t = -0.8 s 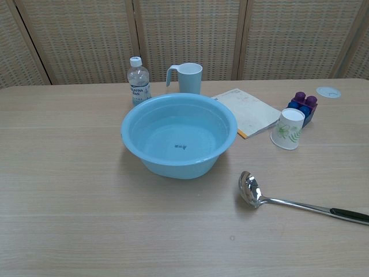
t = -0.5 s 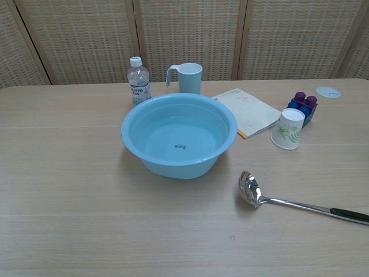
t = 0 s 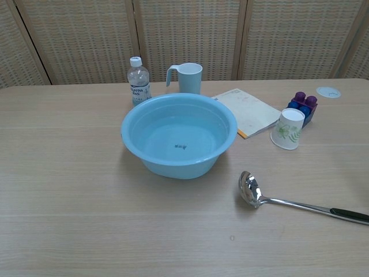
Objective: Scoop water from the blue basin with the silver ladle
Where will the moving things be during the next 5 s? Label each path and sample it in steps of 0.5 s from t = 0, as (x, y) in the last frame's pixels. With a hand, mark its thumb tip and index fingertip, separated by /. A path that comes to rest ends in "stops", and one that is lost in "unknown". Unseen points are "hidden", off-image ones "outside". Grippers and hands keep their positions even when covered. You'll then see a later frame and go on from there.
silver ladle with black handle: (301, 204) (301, 204) (301, 204) (301, 204) (301, 204) (301, 204) (303, 204) (312, 199) (327, 176) (323, 122) (273, 88)
five-fingered robot hand: outside (348, 224)/(329, 187) (330, 215)/(320, 193) (336, 218)/(329, 200) (339, 220)/(335, 204) (339, 219)/(337, 207) (342, 217)/(340, 206) (358, 207)/(355, 196) (368, 180)/(368, 168) (368, 117)/(366, 107) (322, 78)/(316, 69)

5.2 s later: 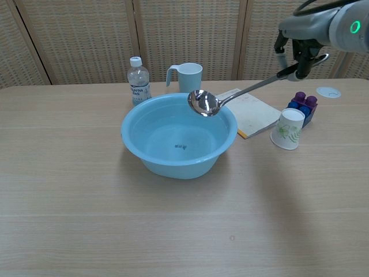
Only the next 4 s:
silver ladle with black handle: (249, 89) (228, 109) (224, 124) (217, 134) (212, 136) (211, 124) (205, 103) (214, 90) (219, 83)
five-fingered robot hand: (291, 78)/(284, 68) (265, 92)/(259, 82) (257, 102)/(251, 94) (248, 114)/(242, 105) (243, 119)/(238, 110) (244, 107)/(238, 98) (241, 88)/(236, 79) (249, 73)/(243, 65) (254, 64)/(247, 55)

